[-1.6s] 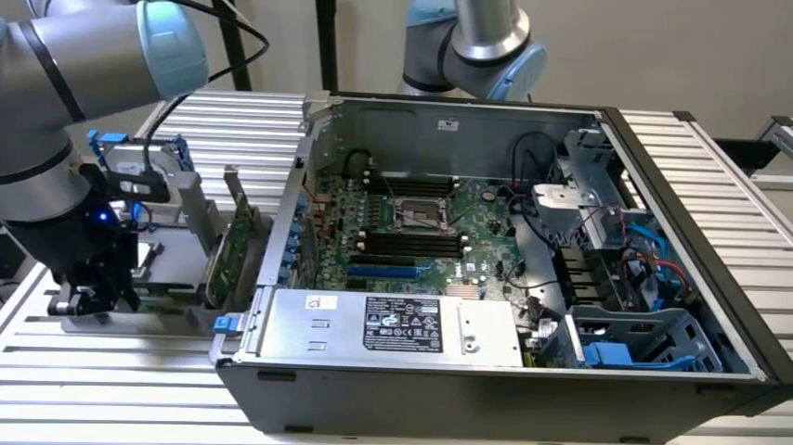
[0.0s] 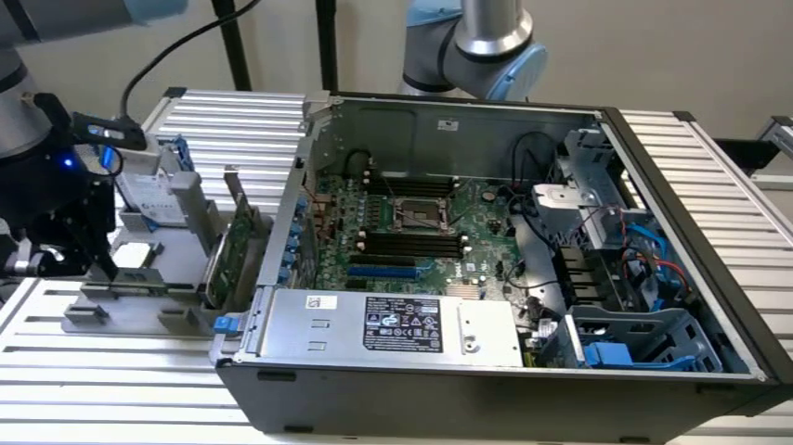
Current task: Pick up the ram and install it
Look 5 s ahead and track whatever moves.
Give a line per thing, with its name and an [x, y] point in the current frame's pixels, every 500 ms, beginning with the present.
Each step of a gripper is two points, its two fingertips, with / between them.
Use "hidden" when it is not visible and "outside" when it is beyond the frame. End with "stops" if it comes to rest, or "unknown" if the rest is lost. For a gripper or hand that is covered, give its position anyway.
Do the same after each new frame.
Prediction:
green RAM stick: [110, 288] [121, 276] [132, 264] [142, 252] [153, 240] [166, 228] [182, 216] [201, 207] [222, 200] [247, 199] [272, 199]
gripper: [105, 275]/[105, 275] [108, 266]/[108, 266] [118, 257]/[118, 257] [131, 248]/[131, 248] [148, 237]/[148, 237] [167, 226]/[167, 226] [187, 215]/[187, 215] [208, 204]/[208, 204] [232, 199]/[232, 199] [257, 198]/[257, 198] [282, 198]/[282, 198]

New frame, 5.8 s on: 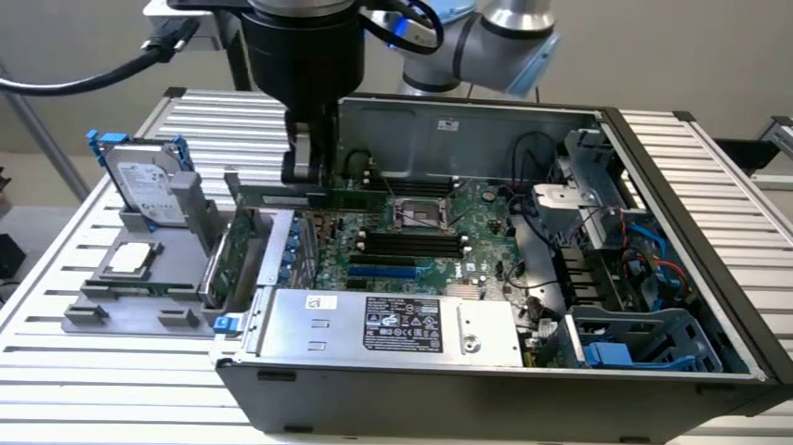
green RAM stick: [312, 198] [338, 198] [362, 196] [384, 194] [395, 187] [404, 182] [411, 177] stops
gripper: [322, 198]/[322, 198] [347, 198]/[347, 198] [371, 197]/[371, 197] [391, 193]/[391, 193] [402, 186]/[402, 186] [410, 181]/[410, 181] [420, 176]/[420, 176] stops

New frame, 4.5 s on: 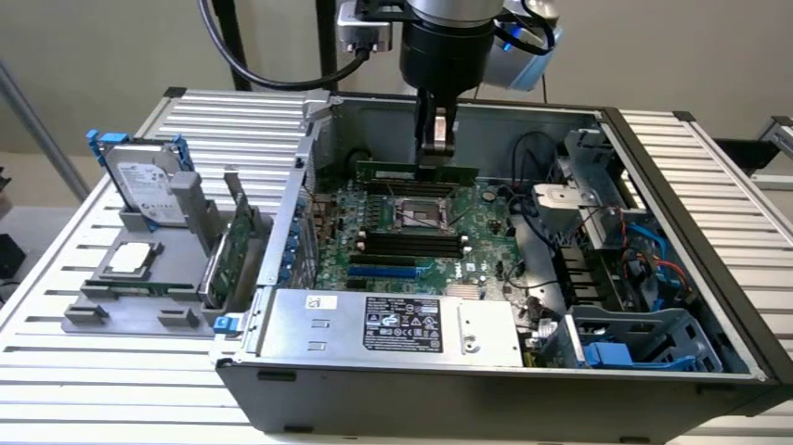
green RAM stick: [416, 174] [416, 177] [416, 180] [416, 183] [416, 185] [416, 187] [416, 191] [416, 194] [416, 199] [416, 205] [416, 211]
gripper: [423, 173]/[423, 173] [423, 174]/[423, 174] [422, 180]/[422, 180] [422, 184]/[422, 184] [422, 186]/[422, 186] [422, 187]/[422, 187] [421, 190]/[421, 190] [421, 194]/[421, 194] [421, 200]/[421, 200] [421, 205]/[421, 205] [421, 212]/[421, 212]

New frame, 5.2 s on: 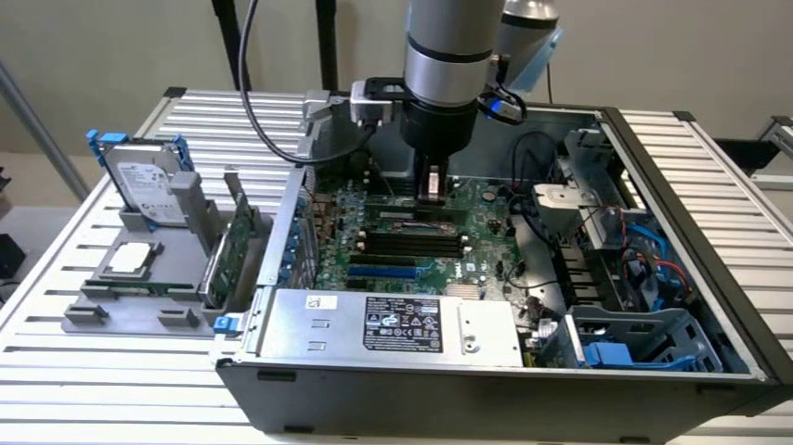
green RAM stick: [416, 214] [416, 220] [416, 226] [416, 231] [415, 235] stops
gripper: [421, 214]/[421, 214] [420, 221]/[420, 221] [421, 227]/[421, 227] [422, 232]/[422, 232] [421, 236]/[421, 236] stops

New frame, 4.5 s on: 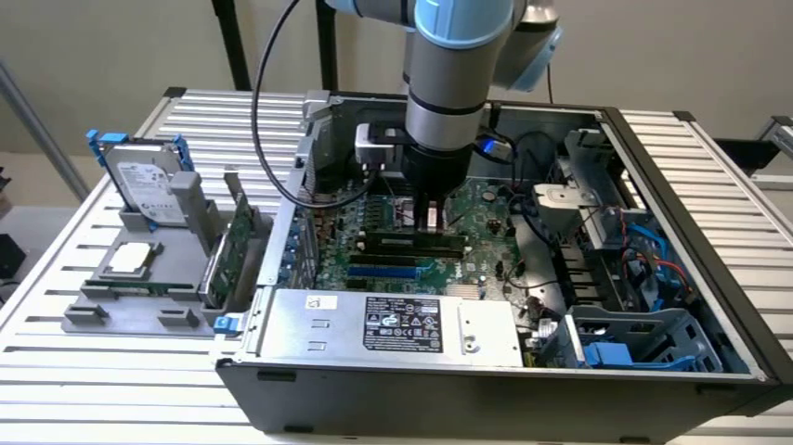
gripper: [420, 242]/[420, 242] [420, 242]/[420, 242] [420, 242]/[420, 242] [420, 241]/[420, 241] [420, 242]/[420, 242] [419, 244]/[419, 244] [419, 215]/[422, 262] [419, 210]/[422, 257] [419, 204]/[422, 251] [419, 232]/[419, 232] [419, 232]/[419, 232]

